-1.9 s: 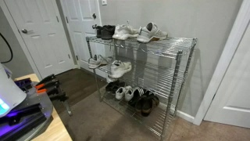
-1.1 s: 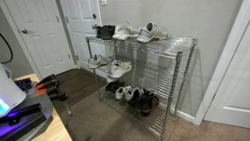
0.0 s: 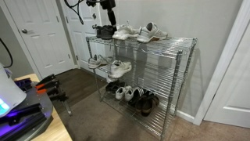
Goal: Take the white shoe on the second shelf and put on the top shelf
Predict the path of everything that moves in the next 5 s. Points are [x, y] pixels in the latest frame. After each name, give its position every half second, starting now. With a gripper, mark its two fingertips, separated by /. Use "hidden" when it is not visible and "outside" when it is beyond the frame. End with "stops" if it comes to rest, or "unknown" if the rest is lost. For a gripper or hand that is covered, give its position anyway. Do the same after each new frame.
gripper: [115, 31]/[114, 28] [115, 31]/[114, 28] [110, 43]/[111, 39] [103, 57]/[106, 53] [109, 58]/[112, 53] [111, 59]/[114, 53] [111, 63]/[114, 57] [107, 68]/[111, 61] [108, 70]/[111, 62] [112, 71]/[115, 63] [110, 78]/[114, 71]

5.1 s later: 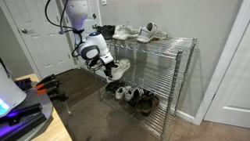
white sneaker: [119, 69] [118, 69] [118, 71] [117, 73] [114, 70] [109, 62] [107, 53] [106, 42] [105, 32] [104, 33] [112, 24]
gripper: [111, 77]/[114, 71] [113, 77]/[114, 75] [114, 80]/[114, 79] [112, 79]/[113, 78] [110, 77]/[110, 76] [105, 66]/[106, 66] [97, 55]/[98, 55] [98, 42]/[99, 42] [97, 38]/[98, 37] [93, 44]/[94, 43] [99, 35]/[101, 34]

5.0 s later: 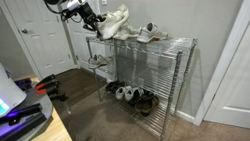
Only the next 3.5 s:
white sneaker: [112, 24] [118, 25] [124, 27] [129, 29] [130, 29] [129, 31] [127, 33] [126, 34]
gripper: [99, 35]/[101, 34] [118, 34]/[119, 33] [118, 38]/[119, 38] [122, 38]/[122, 37] [122, 36]/[122, 35] [119, 34]/[120, 33] [117, 33]/[122, 31] [114, 32]/[122, 28]

